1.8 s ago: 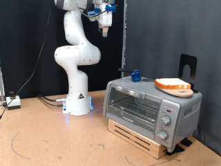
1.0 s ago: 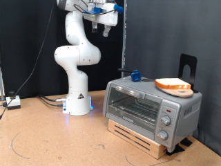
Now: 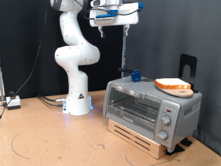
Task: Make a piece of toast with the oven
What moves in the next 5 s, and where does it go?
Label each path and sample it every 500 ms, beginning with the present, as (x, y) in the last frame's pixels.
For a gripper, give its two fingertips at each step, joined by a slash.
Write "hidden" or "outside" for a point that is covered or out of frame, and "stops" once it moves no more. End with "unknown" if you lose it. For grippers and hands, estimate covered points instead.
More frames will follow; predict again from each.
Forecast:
glass oven door with gray handle: (132, 108) (132, 108) (132, 108) (132, 108) (132, 108) (132, 108) (132, 108) (131, 109) (129, 110) (127, 112) (123, 117)
gripper: (105, 37)/(124, 36) (112, 42)/(130, 39) (114, 46)/(128, 38) (116, 51)/(128, 42) (108, 68)/(123, 60) (106, 73)/(120, 64) (103, 85)/(116, 76) (105, 93)/(119, 85) (106, 95)/(120, 88) (93, 100)/(109, 94) (81, 110)/(100, 106)

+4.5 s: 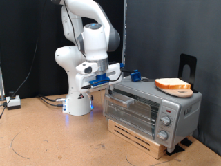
glass oven door with gray handle: (127, 112) (123, 117) (118, 122) (117, 126) (115, 131) (115, 139) stops
gripper: (93, 100)/(109, 94) (81, 110)/(100, 106) (78, 120)/(97, 117) (82, 127)/(101, 123) (76, 135)/(96, 132) (76, 149)/(96, 146) (76, 151)/(96, 148) (67, 140)/(88, 137) (77, 132)/(96, 124) (84, 114)/(100, 102) (82, 97)/(97, 85)

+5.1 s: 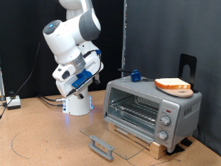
gripper: (82, 97)/(97, 85) (100, 85)/(108, 70) (107, 73)/(111, 60) (117, 60)/(117, 49) (120, 47)/(118, 40) (117, 39)/(116, 33) (119, 44)/(117, 40) (125, 57)/(122, 53) (129, 60)/(126, 56) (130, 60)/(127, 57) (130, 67)/(128, 63)

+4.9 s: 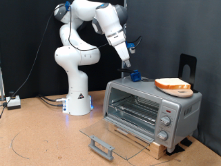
spatula with blue grip block: (137, 76) (137, 76) (137, 76) (137, 76) (137, 75) (137, 76) (137, 76) (136, 76) (137, 75) (137, 72) (138, 69)
gripper: (129, 66)/(127, 62) (133, 72)/(131, 67) (137, 77)/(134, 72) (138, 78)/(136, 73) (138, 77)/(136, 74) (137, 77)/(136, 74) (138, 78)/(134, 74) (138, 79)/(134, 74) (137, 78)/(135, 75) (137, 77)/(135, 75) (138, 74)/(136, 71)

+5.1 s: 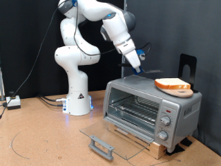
spatula with blue grip block: (138, 69) (137, 63) (129, 64) (117, 64) (108, 63) (106, 68) (107, 76) (115, 79) (124, 80) (131, 77) (135, 73)
gripper: (138, 71)/(137, 68) (138, 64)/(136, 62) (127, 66)/(128, 63) (114, 67)/(115, 64) (104, 66)/(105, 63) (104, 70)/(105, 68) (104, 79)/(105, 76) (113, 83)/(113, 80) (122, 83)/(122, 80) (130, 78)/(130, 75) (133, 76)/(133, 73)

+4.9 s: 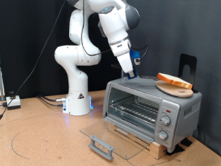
spatula with blue grip block: (134, 73) (139, 75) (144, 77) (148, 79) (147, 82) (144, 77) (138, 73) (123, 75) (106, 78) (97, 84) (94, 97)
slice of bread: (174, 81) (174, 82) (174, 83) (174, 83) (174, 82) (170, 76) (164, 72) (149, 75) (131, 78) (122, 85) (119, 99)
gripper: (132, 75)/(132, 72) (136, 79)/(136, 76) (142, 81)/(142, 78) (148, 81)/(147, 79) (146, 84)/(146, 82) (142, 78)/(143, 75) (137, 76)/(138, 73) (120, 78)/(122, 75) (101, 81)/(104, 78) (95, 85)/(98, 81) (89, 101)/(91, 96)

